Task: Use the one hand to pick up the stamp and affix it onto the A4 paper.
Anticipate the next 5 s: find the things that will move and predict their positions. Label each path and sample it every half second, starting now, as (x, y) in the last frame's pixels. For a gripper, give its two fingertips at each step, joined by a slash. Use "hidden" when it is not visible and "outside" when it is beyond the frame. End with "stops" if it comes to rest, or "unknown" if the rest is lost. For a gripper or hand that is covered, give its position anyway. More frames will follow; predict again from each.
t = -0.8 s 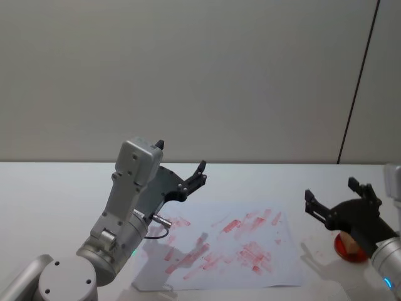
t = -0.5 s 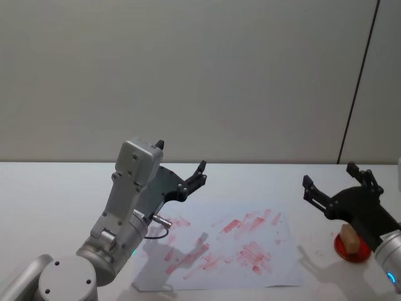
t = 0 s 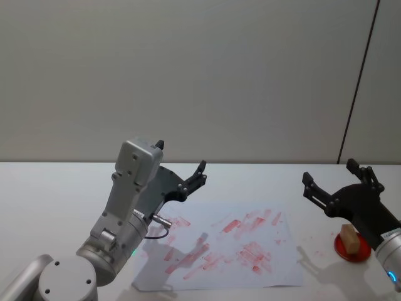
wooden stamp: (350, 239) (350, 239) (350, 239) (350, 239) (350, 239) (350, 239) (350, 239) (350, 239) (350, 239) (347, 236) (322, 209)
robot's right gripper: (307, 175)/(348, 161) (307, 175)/(349, 161) (312, 174)/(353, 161) (364, 186)/outside (363, 205)/outside (345, 225)/(384, 215) (339, 236)/(378, 226) (331, 236)/(367, 226) (335, 233)/(355, 227) (340, 230)/(349, 228) (317, 203)/(325, 200)

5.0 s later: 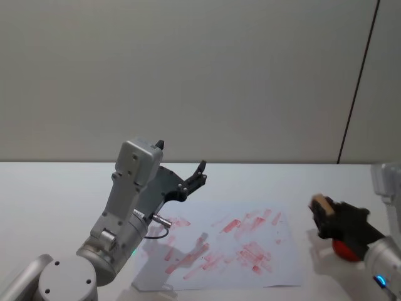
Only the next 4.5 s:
wooden stamp: (322, 209) (280, 214) (248, 237) (240, 253) (240, 254) (268, 245) (301, 234) (335, 222) (347, 227) (349, 236)
robot's right gripper: (317, 203)/(325, 200) (273, 197)/(280, 194) (240, 233)/(247, 228) (234, 254)/(240, 249) (236, 257)/(242, 252) (239, 216)/(246, 212) (289, 197)/(297, 194) (334, 214)/(342, 211) (341, 221)/(350, 218) (344, 230)/(355, 226)

